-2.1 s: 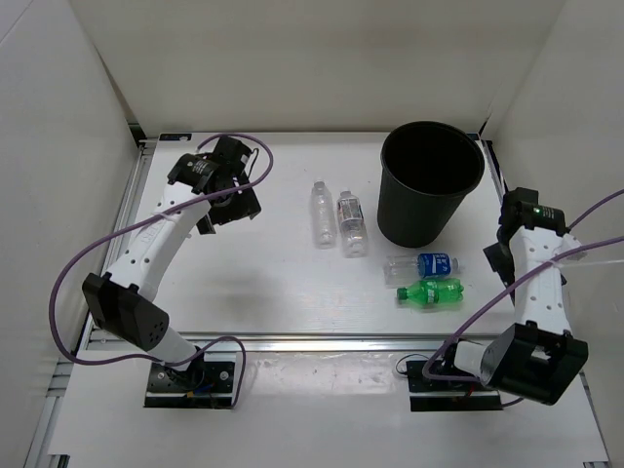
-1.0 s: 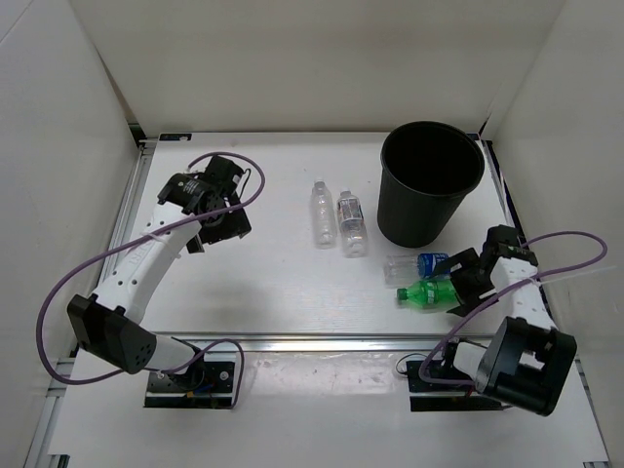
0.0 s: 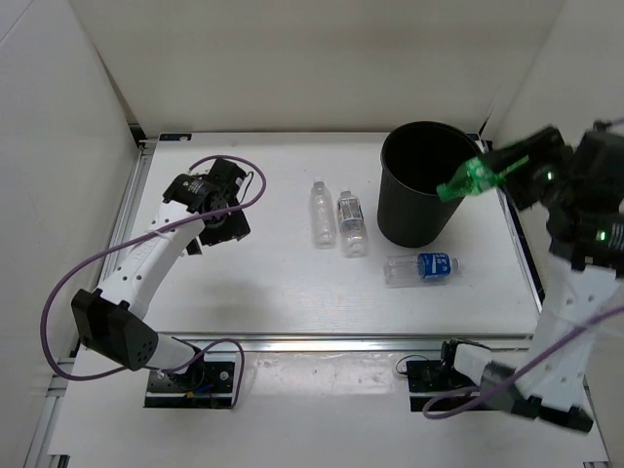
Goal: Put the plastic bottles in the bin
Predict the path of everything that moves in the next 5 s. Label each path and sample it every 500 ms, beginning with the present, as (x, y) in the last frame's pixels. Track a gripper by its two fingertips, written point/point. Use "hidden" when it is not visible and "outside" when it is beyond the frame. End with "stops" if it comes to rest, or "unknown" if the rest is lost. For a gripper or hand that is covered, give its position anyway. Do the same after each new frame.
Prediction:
green plastic bottle: (478, 175) (447, 201) hidden hidden hidden hidden hidden hidden hidden hidden hidden
clear bottle with blue label: (421, 267) (421, 267) (419, 313) (402, 336) stops
black bin: (430, 182) (437, 183) (464, 239) (462, 209) (443, 180) (429, 179) stops
robot's left gripper: (201, 251)/(236, 238) (201, 260)/(236, 249) (204, 257)/(239, 247) (205, 257)/(240, 247) (203, 258)/(238, 248) (201, 260)/(236, 250) (200, 262)/(235, 251) (200, 273)/(235, 261) (200, 277)/(236, 265) (201, 280)/(236, 268) (201, 284)/(237, 272)
robot's right gripper: (481, 154)/(495, 176) (451, 159)/(475, 189) (450, 230)/(455, 265) (463, 181)/(473, 215) (437, 160)/(452, 190) (443, 115)/(465, 140) (372, 235)/(398, 215) (365, 332)/(387, 303) (364, 337)/(385, 309) (360, 348)/(378, 317) (371, 346)/(382, 312)

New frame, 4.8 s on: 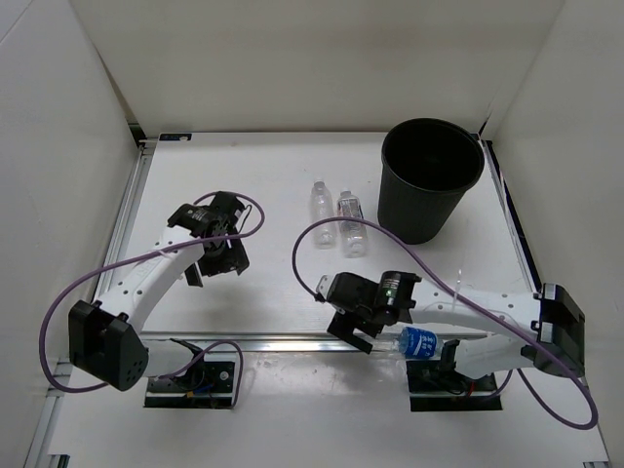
clear bottle with blue label: (402, 339) (402, 339) (400, 339) (368, 268) (411, 157) hidden (409, 173) stops
clear unlabelled bottle: (323, 214) (323, 214) (323, 214) (323, 214) (323, 214) (323, 214) (323, 214) (343, 216) stops
clear bottle with white printed label: (352, 223) (352, 223) (352, 223) (352, 223) (352, 223) (352, 223) (352, 223) (370, 226) stops
robot's left gripper: (202, 283)/(237, 272) (199, 289)/(235, 277) (199, 289)/(234, 277) (198, 285)/(234, 272) (210, 263)/(245, 249) (220, 251)/(255, 238) (282, 199)/(311, 186) (303, 227)/(331, 219) (310, 217)/(338, 207) (336, 205)/(363, 196) (332, 225)/(358, 217)
robot's right gripper: (361, 342)/(375, 309) (379, 353)/(386, 317) (380, 350)/(383, 328) (328, 280)/(342, 258) (400, 115)/(428, 107) (405, 124)/(447, 123) (425, 139)/(469, 149) (429, 162)/(469, 173) (430, 165)/(469, 177) (435, 169)/(474, 182) (437, 172)/(476, 186)

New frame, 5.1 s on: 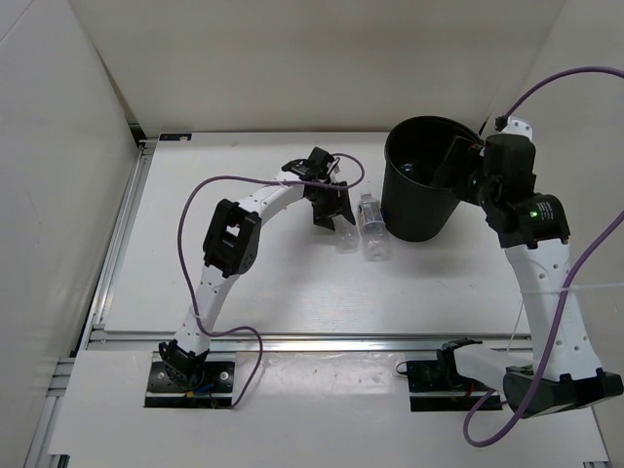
clear unlabelled bottle: (344, 218) (330, 141) (384, 67) (430, 149) (434, 169) stops
clear bottle with white printed label: (372, 226) (372, 226) (372, 226) (372, 226) (372, 226) (372, 226) (373, 226) (371, 228) (360, 229) (351, 224) (349, 222)
robot's left gripper: (336, 228)/(355, 222) (332, 155)/(346, 146) (398, 83)/(411, 80) (388, 122)/(414, 121) (312, 166)/(335, 160) (334, 205)/(354, 195) (351, 222)/(375, 216) (359, 230)/(384, 224) (330, 240)/(350, 228) (319, 228)/(345, 220) (321, 215)/(349, 213)
robot's right gripper: (438, 173)/(477, 186) (442, 181)/(480, 196) (456, 183)/(495, 200) (472, 183)/(511, 203) (465, 190)/(502, 210) (464, 194)/(501, 215) (463, 200)/(500, 220) (462, 206)/(498, 226) (460, 211)/(496, 231) (454, 214)/(489, 235) (453, 215)/(487, 236)

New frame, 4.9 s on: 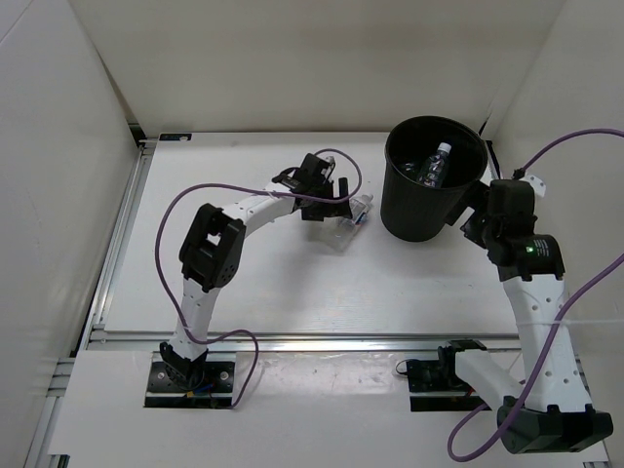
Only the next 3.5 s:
clear bottle with white printed label: (349, 222) (349, 222) (349, 222) (347, 222) (354, 113) (401, 96) (421, 138) (419, 157)
robot's left gripper: (322, 218)/(350, 215) (320, 215)/(348, 214) (333, 210)/(361, 209) (342, 228)/(363, 228) (328, 155)/(349, 149) (394, 94)/(406, 88) (406, 131)/(423, 124) (282, 140)/(309, 133)
robot's right gripper: (453, 214)/(487, 235) (453, 216)/(487, 238) (450, 220)/(484, 240) (447, 221)/(482, 240) (445, 223)/(479, 243) (448, 222)/(481, 244) (452, 226)/(484, 248) (455, 206)/(489, 229)

